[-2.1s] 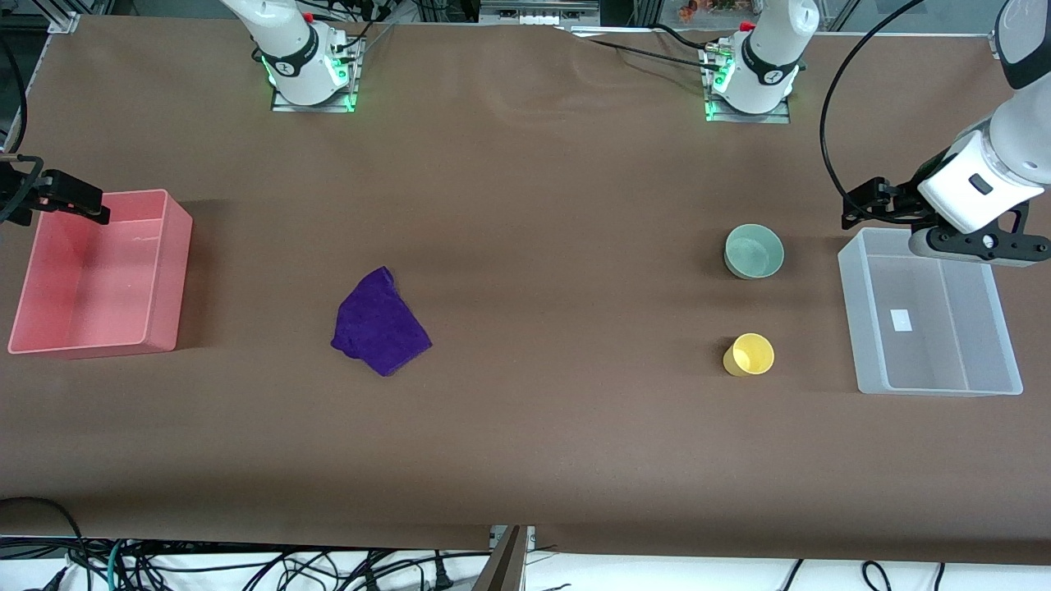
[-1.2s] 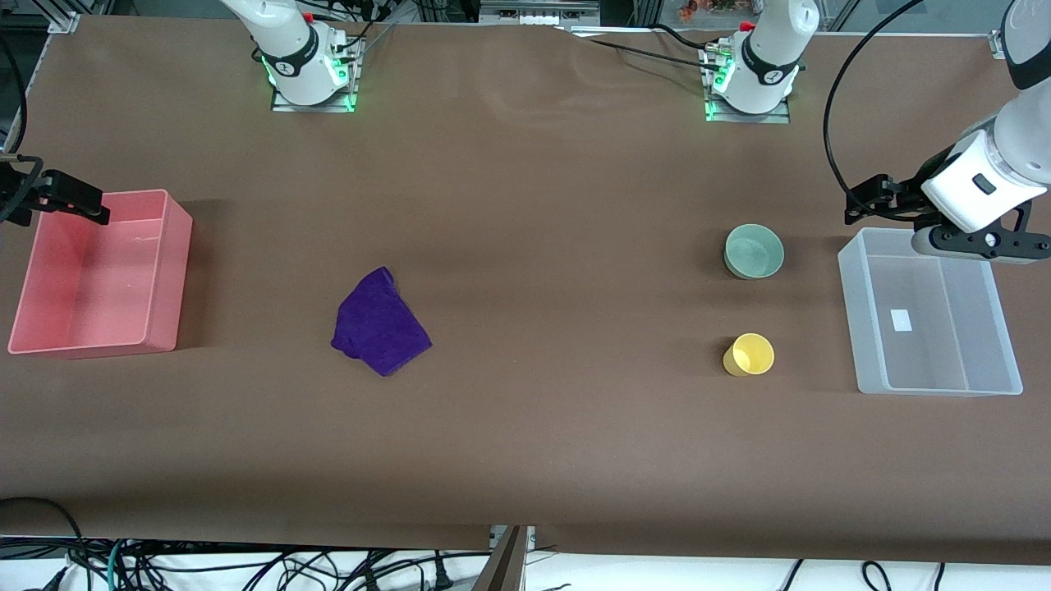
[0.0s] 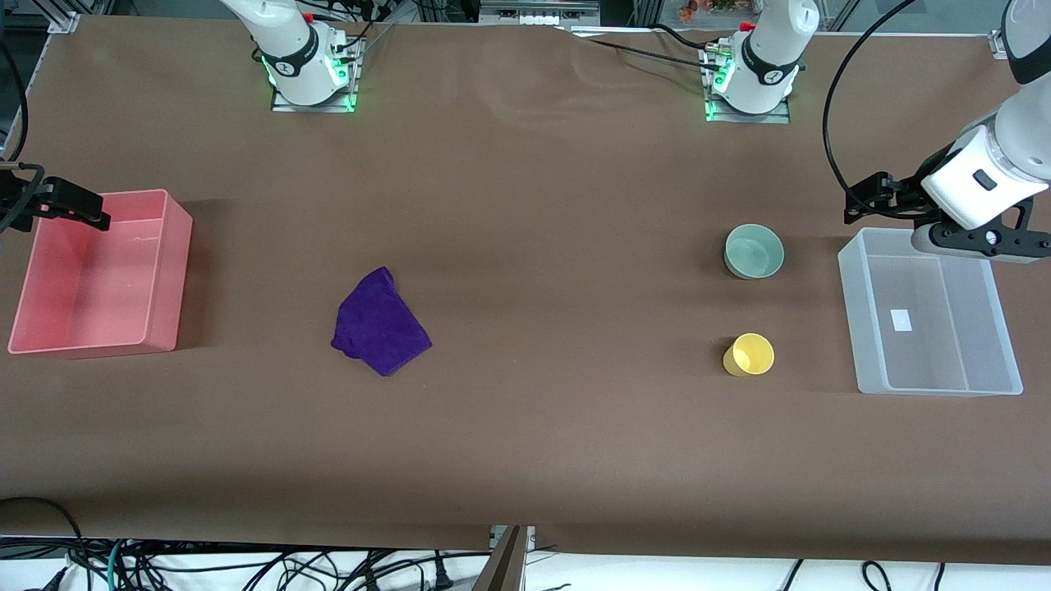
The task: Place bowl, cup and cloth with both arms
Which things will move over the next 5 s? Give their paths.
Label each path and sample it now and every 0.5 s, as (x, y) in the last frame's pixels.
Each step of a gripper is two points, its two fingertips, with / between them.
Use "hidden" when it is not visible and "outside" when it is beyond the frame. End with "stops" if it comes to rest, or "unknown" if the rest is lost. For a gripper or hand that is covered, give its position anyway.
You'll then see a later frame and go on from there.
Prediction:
purple cloth: (381, 325) (381, 325) (381, 325) (381, 325) (381, 325) (381, 325) (381, 325) (381, 325) (379, 326) (349, 327) (213, 300)
robot's left gripper: (848, 217)/(912, 224) (849, 217)/(913, 224) (847, 218)/(910, 226) (833, 237)/(893, 244) (839, 229)/(903, 239) (831, 224)/(895, 235) (825, 221)/(890, 233) (789, 258)/(840, 283) (771, 269)/(797, 308) (765, 268)/(778, 297) (767, 291)/(768, 293)
robot's right gripper: (33, 225)/(105, 224) (45, 232)/(115, 230) (101, 251)/(164, 246) (215, 282)/(269, 277) (299, 292)/(345, 290) (314, 294)/(358, 292) (328, 298)/(371, 296) (341, 311)/(382, 308) (353, 314)/(367, 313) (337, 324)/(341, 324) (167, 282)/(173, 281)

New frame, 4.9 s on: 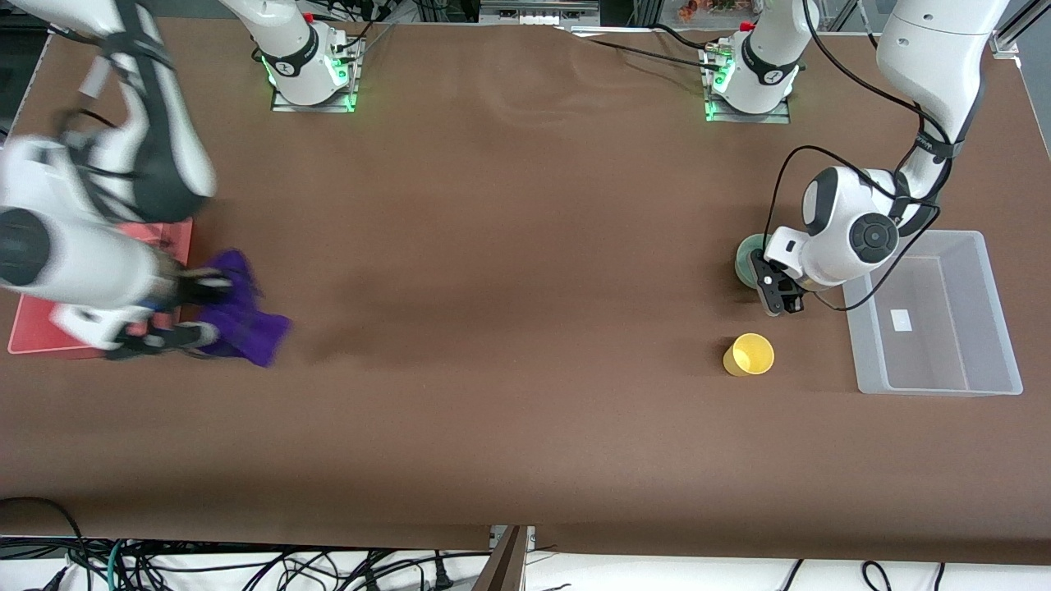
purple cloth: (240, 312) (90, 244) (77, 238) (102, 251) (121, 264) stops
green bowl: (764, 261) (798, 272) (903, 285) (914, 306) stops
yellow cup: (749, 355) (749, 355) (749, 355) (749, 355) (747, 354) (745, 354) (742, 353) (758, 346) (851, 316) (926, 303) (922, 316)
robot's left gripper: (765, 288)/(767, 293) (799, 300)/(799, 302) (921, 313)/(921, 314) (920, 334)/(924, 341) (901, 312)/(925, 351) (783, 330)/(826, 351) (727, 352)/(756, 359) (759, 357)/(760, 357) (856, 319)/(858, 320) (956, 318)/(958, 319) (931, 317)/(951, 330)
robot's right gripper: (204, 297)/(210, 296) (45, 230)/(50, 229) (48, 228)/(52, 227) (46, 231)/(63, 226) outside/(54, 243) (57, 255)/(124, 245) (26, 246)/(102, 244) (26, 190)/(97, 189) stops

